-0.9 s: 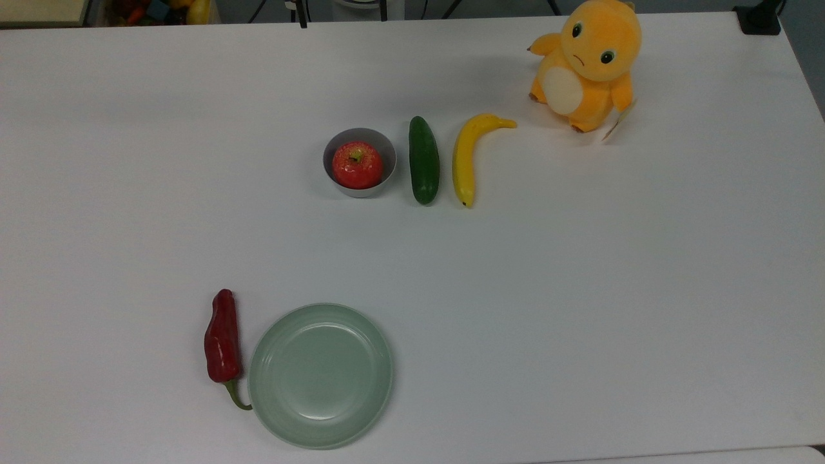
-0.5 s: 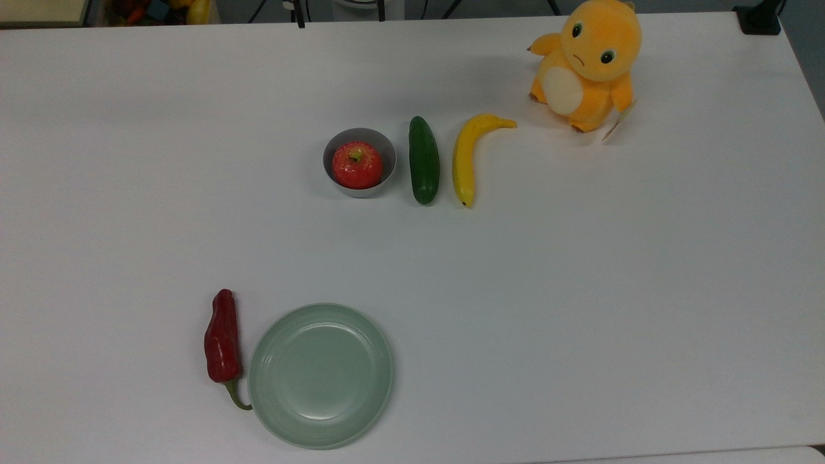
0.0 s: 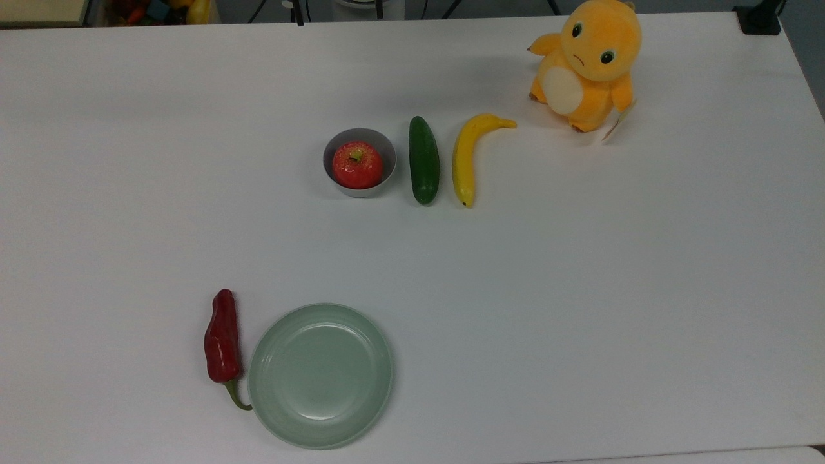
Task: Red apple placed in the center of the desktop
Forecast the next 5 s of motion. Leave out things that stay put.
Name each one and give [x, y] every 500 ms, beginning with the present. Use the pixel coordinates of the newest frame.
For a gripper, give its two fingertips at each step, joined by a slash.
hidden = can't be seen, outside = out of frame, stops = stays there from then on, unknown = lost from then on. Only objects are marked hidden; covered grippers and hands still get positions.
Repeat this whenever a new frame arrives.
red apple: [357, 166] [357, 166] [357, 166] [357, 166] [357, 166] [356, 167] [355, 161] [351, 134] [339, 92] [303, 68] [227, 107]
gripper: [303, 22]/[374, 16] [309, 41]/[373, 26] [316, 99]/[373, 82] [315, 133]/[370, 118] [324, 158]/[376, 143] [331, 163]/[372, 151] [332, 161]/[370, 149] [327, 130]/[368, 118] [310, 80]/[358, 67] [269, 55]/[318, 45] [196, 94]/[244, 89]

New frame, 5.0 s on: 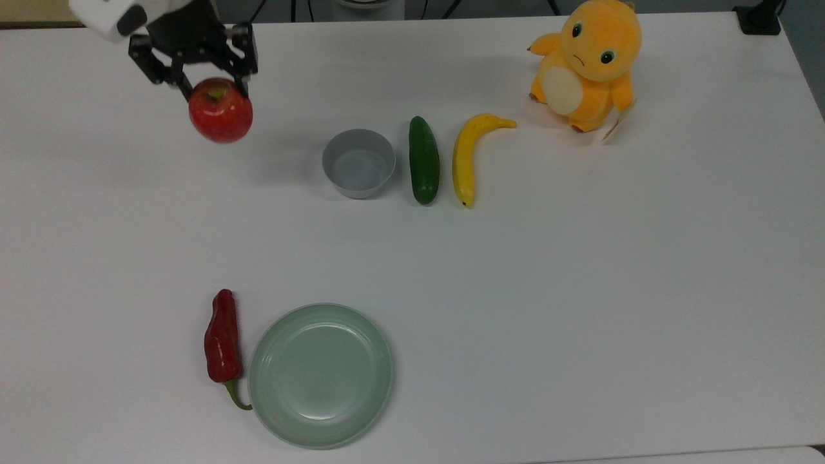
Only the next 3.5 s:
red apple: [220, 111] [244, 185] [277, 209] stops
gripper: [195, 101]/[243, 97] [220, 174]/[263, 170] [255, 202]/[296, 197] [255, 201]/[304, 196] [242, 179]/[300, 180] [220, 26]/[286, 29] outside outside

